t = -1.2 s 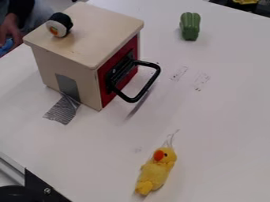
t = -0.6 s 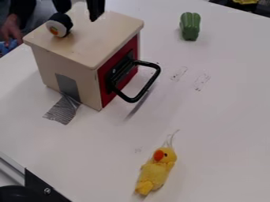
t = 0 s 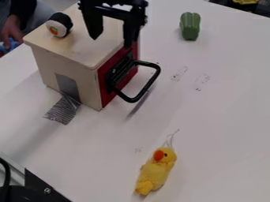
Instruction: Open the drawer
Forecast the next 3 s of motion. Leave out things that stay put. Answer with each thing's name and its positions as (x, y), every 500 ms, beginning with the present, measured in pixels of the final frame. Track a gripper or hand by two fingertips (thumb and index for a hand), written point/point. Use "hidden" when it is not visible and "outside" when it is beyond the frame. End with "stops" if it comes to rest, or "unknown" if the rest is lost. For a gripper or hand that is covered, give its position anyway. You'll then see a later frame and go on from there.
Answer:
red-fronted wooden drawer: (95, 62) (95, 62) (95, 62) (100, 63) (116, 69) (130, 73) (131, 74)
blue toy: (7, 47) (8, 46) (8, 41) (7, 44) (6, 45) (5, 46) (3, 47)
black robot gripper: (94, 40)/(127, 48) (130, 69)/(161, 80) (135, 89)/(163, 104) (144, 99)/(161, 108) (165, 104)/(175, 109) (182, 106)/(190, 111) (182, 105)/(194, 112)
human hand: (21, 43)/(8, 48) (21, 42)/(9, 44) (23, 37)/(12, 36) (23, 40)/(10, 40) (18, 44)/(7, 42) (15, 47)/(2, 44) (12, 48)/(1, 45)

